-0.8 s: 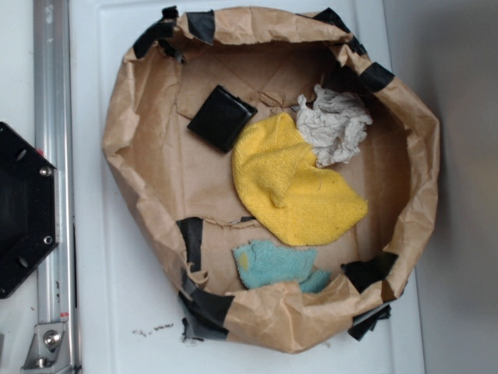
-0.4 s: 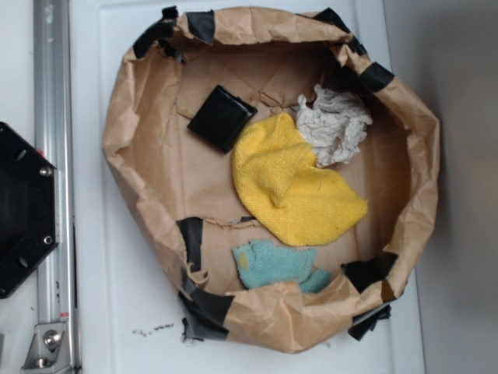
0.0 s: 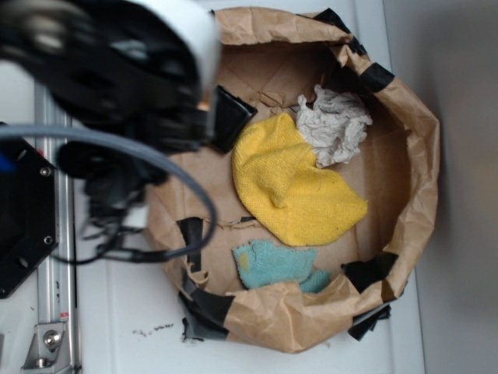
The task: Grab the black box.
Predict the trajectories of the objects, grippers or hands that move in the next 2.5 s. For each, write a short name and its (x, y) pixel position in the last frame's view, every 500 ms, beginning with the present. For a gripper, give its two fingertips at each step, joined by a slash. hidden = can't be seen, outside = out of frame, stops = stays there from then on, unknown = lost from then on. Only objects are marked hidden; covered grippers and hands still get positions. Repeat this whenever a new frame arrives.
robot's right gripper: (152, 86)/(139, 175) (221, 87)/(199, 156) (219, 72)/(193, 130) (238, 62)/(215, 114) (221, 70)/(207, 107) (201, 59)/(192, 106)

